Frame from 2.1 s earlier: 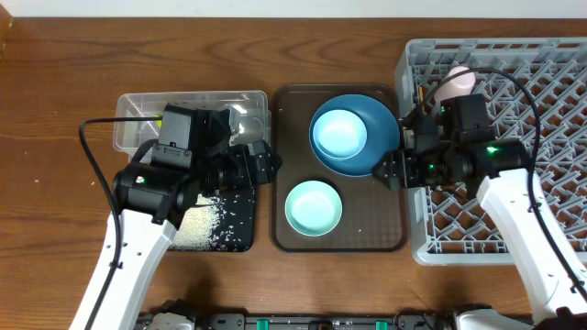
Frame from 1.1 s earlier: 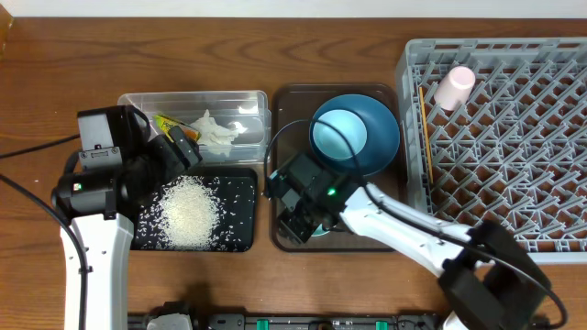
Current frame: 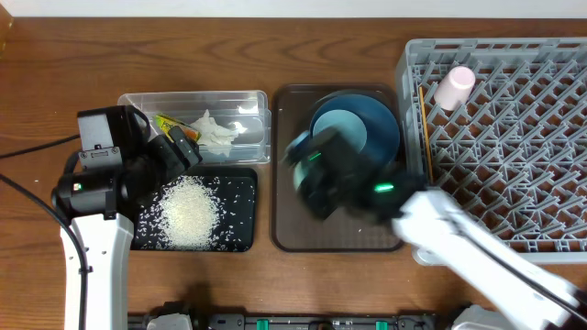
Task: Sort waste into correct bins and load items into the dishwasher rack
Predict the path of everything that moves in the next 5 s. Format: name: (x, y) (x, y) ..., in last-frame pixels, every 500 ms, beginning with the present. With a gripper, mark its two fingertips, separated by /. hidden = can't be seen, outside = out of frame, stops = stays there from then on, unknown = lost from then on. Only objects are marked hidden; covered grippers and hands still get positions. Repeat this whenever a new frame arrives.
mint green bowl: (321, 169) (462, 81) (522, 40) (515, 47) (525, 53) (534, 62) (518, 87) (516, 91) hidden hidden (516, 91)
right gripper: (307, 188)/(313, 182) (445, 94)/(451, 88) (509, 52)/(514, 46) (502, 56)/(508, 50) (510, 62)/(515, 57) (513, 77)/(520, 72) (522, 84)/(529, 79) (488, 73)/(497, 63) (424, 63)/(430, 55) (375, 75)/(381, 67) (348, 109)/(356, 99)

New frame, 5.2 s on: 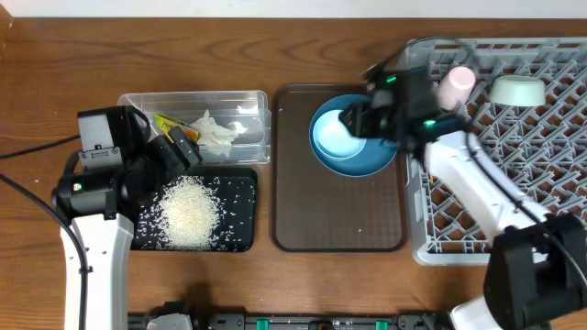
small light blue bowl: (339, 134) (339, 134) (339, 134) hidden hidden (488, 64) (560, 37) (577, 43) (577, 57) (576, 66) (580, 80)
right gripper: (339, 120)/(348, 110) (333, 136)/(340, 127) (326, 151)/(332, 144) (323, 151)/(328, 145) (351, 134)/(357, 127) (460, 90)/(466, 84) (534, 53)/(540, 47) (557, 55)/(563, 50) (557, 67)/(563, 61) (556, 72)/(563, 66) (557, 84)/(563, 79)

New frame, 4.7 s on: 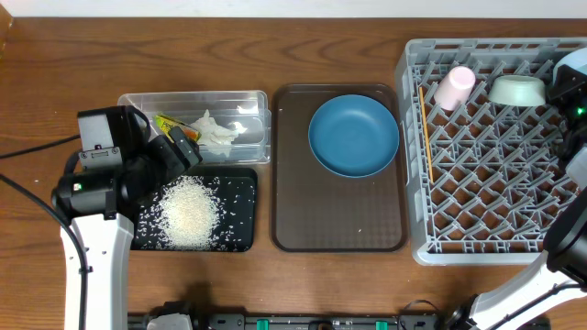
mint green bowl: (516, 91) (516, 91) (516, 91) (513, 91) (497, 87) stops
small light blue bowl: (576, 68) (583, 89) (583, 96) (579, 97) (560, 93) hidden hidden (562, 108) stops
dark blue plate: (354, 136) (354, 136) (354, 136) (351, 136) (339, 136) (339, 136) (339, 136) (339, 136) (342, 135) (346, 134) (359, 114)
grey dishwasher rack: (504, 151) (504, 151) (504, 151) (501, 151) (493, 148) stops
pink cup: (455, 88) (455, 88) (455, 88) (452, 88) (439, 86) stops
wooden chopsticks: (426, 135) (426, 135) (426, 135) (423, 135) (411, 133) (411, 133) (411, 133) hidden hidden (411, 133) (411, 133)
brown serving tray: (338, 168) (338, 168) (338, 168) (335, 168) (325, 168) stops
clear plastic bin with waste: (193, 127) (193, 127) (193, 127) (190, 127) (179, 130) stops
right gripper: (557, 72)/(563, 66) (557, 92)/(563, 87) (557, 100)/(563, 95) (551, 101)/(559, 95) (533, 90)/(545, 85) (523, 78)/(546, 75) (492, 98)/(506, 86) (369, 134)/(381, 123) (335, 149)/(344, 139) (322, 158)/(328, 151) (331, 150)/(338, 144)

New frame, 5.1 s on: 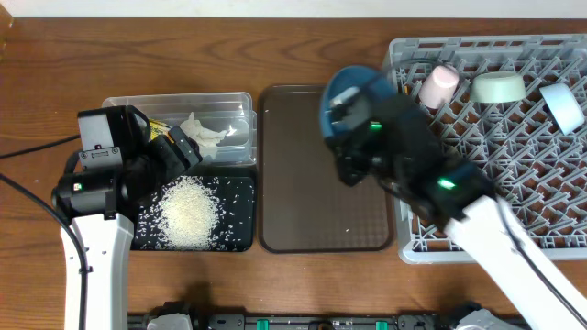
dark blue plate: (361, 109) (396, 122) (431, 135) (466, 143) (500, 152) (511, 150) (516, 138) (528, 102) (523, 102) (516, 100) (508, 105)
right gripper: (335, 147)/(341, 141) (382, 144)/(388, 139) (427, 142)/(432, 137) (454, 149)/(459, 144) (480, 155)/(485, 150) (489, 155)/(494, 150) (491, 150)/(497, 145) (493, 128)/(499, 122) (487, 118)/(493, 113) (478, 115)/(484, 109) (468, 118)/(474, 113)

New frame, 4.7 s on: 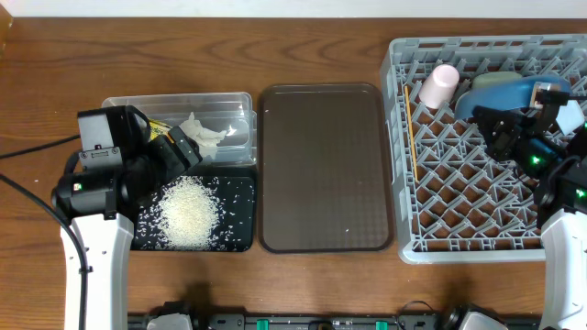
mint green bowl: (497, 87) (497, 87) (497, 87) (497, 87) (497, 87) (497, 87) (497, 94) (496, 104) (499, 111) (509, 125) (515, 116)
small light blue bowl: (562, 108) (562, 108) (562, 108) (562, 108) (562, 108) (562, 108) (562, 116) (561, 126) (565, 130) (571, 140) (576, 134)
dark blue plate: (512, 98) (505, 111) (504, 122) (496, 124) (492, 135) (491, 150) (492, 160) (493, 170) (506, 173) (507, 187) (513, 174)
grey dishwasher rack: (493, 148) (493, 148) (493, 148) (493, 148) (493, 148) (493, 148) (491, 156) (489, 165) (494, 174) (503, 189) (506, 178)
pink cup: (439, 86) (439, 86) (439, 86) (439, 86) (439, 86) (439, 86) (438, 93) (437, 101) (438, 110) (445, 128) (449, 121)
wooden chopsticks: (411, 133) (411, 133) (411, 133) (411, 133) (411, 133) (411, 133) (409, 139) (407, 148) (411, 159) (420, 179) (423, 171)
right gripper: (472, 112)/(478, 106) (465, 124)/(471, 118) (454, 120)/(460, 115) (453, 123)/(458, 117) (457, 134)/(463, 127) (465, 149)/(471, 143) (470, 158)/(476, 152) (474, 166)/(480, 160) (482, 171)/(489, 164) (483, 188)/(492, 181) (496, 202)/(514, 187)

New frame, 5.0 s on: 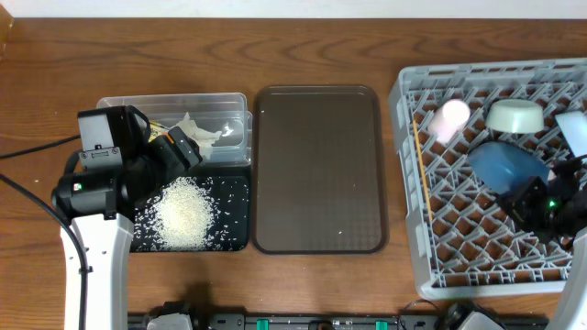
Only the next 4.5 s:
mint green bowl: (515, 116) (515, 115) (515, 115) (515, 115) (515, 115) (519, 114) (523, 113) (526, 112) (520, 102) (513, 91)
small light blue bowl: (576, 134) (576, 131) (576, 131) (576, 131) (576, 131) (578, 134) (581, 136) (583, 138) (578, 124) (572, 110)
dark blue plate: (513, 174) (515, 178) (520, 186) (516, 189) (505, 195) (505, 193) (505, 191) (504, 189) (505, 178) (505, 167)
grey dishwasher rack: (506, 178) (507, 176) (507, 176) (507, 176) (507, 176) (508, 174) (508, 172) (509, 171) (506, 161) (502, 151)
pink cup: (449, 121) (450, 116) (450, 116) (450, 116) (450, 116) (454, 112) (458, 108) (462, 104) (456, 98) (449, 93)
wooden chopsticks: (423, 171) (426, 167) (426, 167) (426, 167) (426, 167) (426, 161) (427, 155) (427, 149) (425, 146) (422, 142)
right gripper: (496, 202)/(514, 187) (486, 193)/(515, 175) (512, 171)/(537, 159) (522, 182)/(541, 165) (501, 186)/(525, 168) (470, 174)/(486, 159) (438, 161)/(446, 149) (407, 148)/(407, 140) (405, 148)/(404, 139) (403, 148)/(401, 139)

